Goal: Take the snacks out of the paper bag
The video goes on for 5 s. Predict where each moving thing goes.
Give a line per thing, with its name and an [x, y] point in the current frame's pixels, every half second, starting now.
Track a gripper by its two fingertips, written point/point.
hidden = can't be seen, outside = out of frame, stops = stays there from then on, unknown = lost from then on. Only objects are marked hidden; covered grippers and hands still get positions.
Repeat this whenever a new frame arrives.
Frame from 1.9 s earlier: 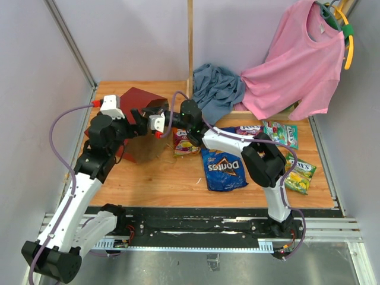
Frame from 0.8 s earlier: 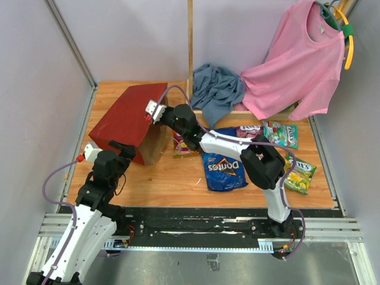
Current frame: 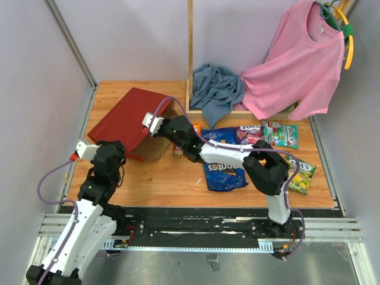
red paper bag: [134, 123] [135, 123] [135, 123] [135, 122] [136, 118] [141, 113] [149, 108] [150, 114] stops
robot's left gripper: [114, 147]/[118, 140] [115, 149]/[122, 140] [116, 144]/[117, 142] [112, 141]/[113, 140] [109, 126]/[109, 126] [109, 115]/[110, 115] [114, 99]/[114, 99] [95, 91]/[114, 81] [109, 116]/[124, 105] [113, 126]/[126, 115] [122, 142]/[134, 130]
robot's right gripper: [154, 117]/[154, 117] [155, 118]/[155, 118] [156, 118]/[156, 118] [157, 118]/[157, 118] [151, 115]/[151, 114] [153, 116]/[153, 115] [152, 116]/[153, 115] [158, 122]/[160, 116] [159, 129]/[162, 112] [155, 128]/[156, 119] [153, 135]/[155, 118]

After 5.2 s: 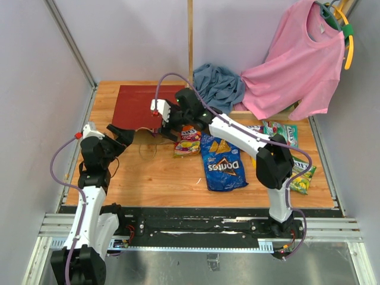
red paper bag: [150, 114] [150, 114] [150, 114] [149, 114] [148, 114] [149, 112] [151, 105] [153, 98] stops
purple Fox's candy packet: [159, 125] hidden hidden [159, 125] [159, 124] [159, 121] [158, 115] [156, 110] [156, 110] [153, 117] [133, 131]
green Fox's candy packet: hidden hidden hidden hidden hidden [137, 113] hidden hidden hidden [148, 103] [148, 103]
robot's left gripper: [121, 142]/[133, 130] [122, 142]/[133, 131] [122, 142]/[134, 130] [131, 146]/[141, 137] [142, 153]/[151, 145] [144, 137]/[152, 129] [145, 132]/[153, 124] [147, 120]/[153, 114] [149, 117]/[149, 117] [146, 124]/[146, 124] [130, 126]/[130, 126]
robot's right gripper: [161, 137]/[164, 118] [148, 136]/[150, 119] [142, 132]/[143, 124] [145, 124]/[145, 123] [146, 106]/[146, 106] [148, 95]/[148, 95] [151, 96]/[151, 96] [159, 93]/[159, 93] stops

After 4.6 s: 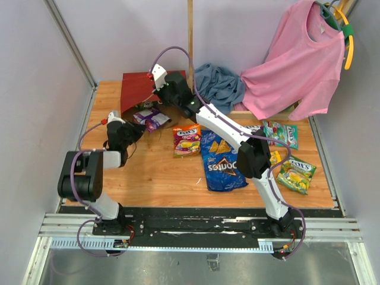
purple Fox's candy packet: [152, 119] [126, 136] [111, 152] [105, 159] [105, 157] [105, 160] [104, 161] [103, 160] [102, 158] stops
robot's left gripper: [145, 126]/[145, 125] [120, 125]/[120, 125] [104, 143]/[104, 142] [96, 148]/[96, 148] [96, 150]/[96, 150] [99, 154]/[99, 154] [97, 157]/[102, 144] [94, 152]/[101, 135] [96, 142]/[103, 125] [134, 153]/[143, 140] [150, 130]/[156, 123]
robot's right gripper: [160, 94]/[160, 94] [160, 96]/[160, 96] [161, 98]/[161, 97] [161, 99]/[161, 98] [161, 99]/[161, 98] [161, 99]/[161, 98] [161, 99]/[161, 98] [161, 99]/[161, 98] [160, 99]/[161, 99] [160, 99]/[160, 99] [162, 104]/[162, 104]

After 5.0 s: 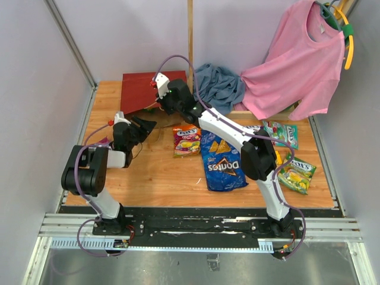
green Fox's candy packet: [148, 103] [148, 103] [148, 103] [148, 103] hidden hidden hidden [141, 107] [144, 119] hidden hidden
robot's left gripper: [150, 129]/[156, 122] [151, 126]/[153, 121] [148, 120]/[150, 114] [147, 117]/[148, 111] [151, 115]/[152, 109] [148, 114]/[149, 107] [152, 107]/[152, 107] [146, 109]/[146, 109] [147, 122]/[147, 122] [128, 131]/[128, 131] [100, 120]/[100, 120]
robot's right gripper: [162, 104]/[162, 104] [162, 103]/[162, 103] [162, 102]/[162, 102] [148, 96]/[148, 95] [148, 102]/[148, 101] [149, 101]/[149, 101] [149, 101]/[149, 100] [150, 101]/[150, 101] [152, 102]/[153, 101] stops

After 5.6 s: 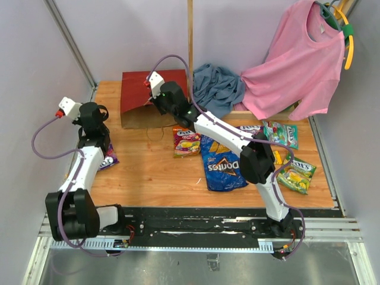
robot's left gripper: [90, 111]/[90, 111] [84, 111]/[84, 111] [100, 111]/[100, 111] [110, 110]/[111, 109] [116, 112]/[119, 101] [116, 116]/[121, 106] [155, 132]/[163, 127] [160, 113]/[167, 108] [164, 106]/[171, 99] [171, 124]/[175, 116] [169, 125]/[175, 119]

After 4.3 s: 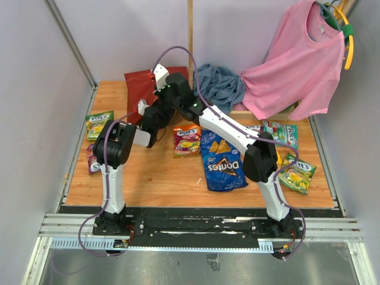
red paper bag: [157, 97] [156, 98] [154, 99] [154, 99] [154, 100] [154, 100] [154, 100] [153, 100] stops
robot's left gripper: [169, 116]/[174, 109] [167, 128]/[172, 121] [175, 127]/[182, 122] [179, 117]/[182, 110] [170, 113]/[170, 104] [170, 110]/[170, 100] [170, 106]/[169, 96] [169, 100]/[169, 95] [169, 97]/[169, 97] [173, 103]/[173, 103] [170, 114]/[170, 114]

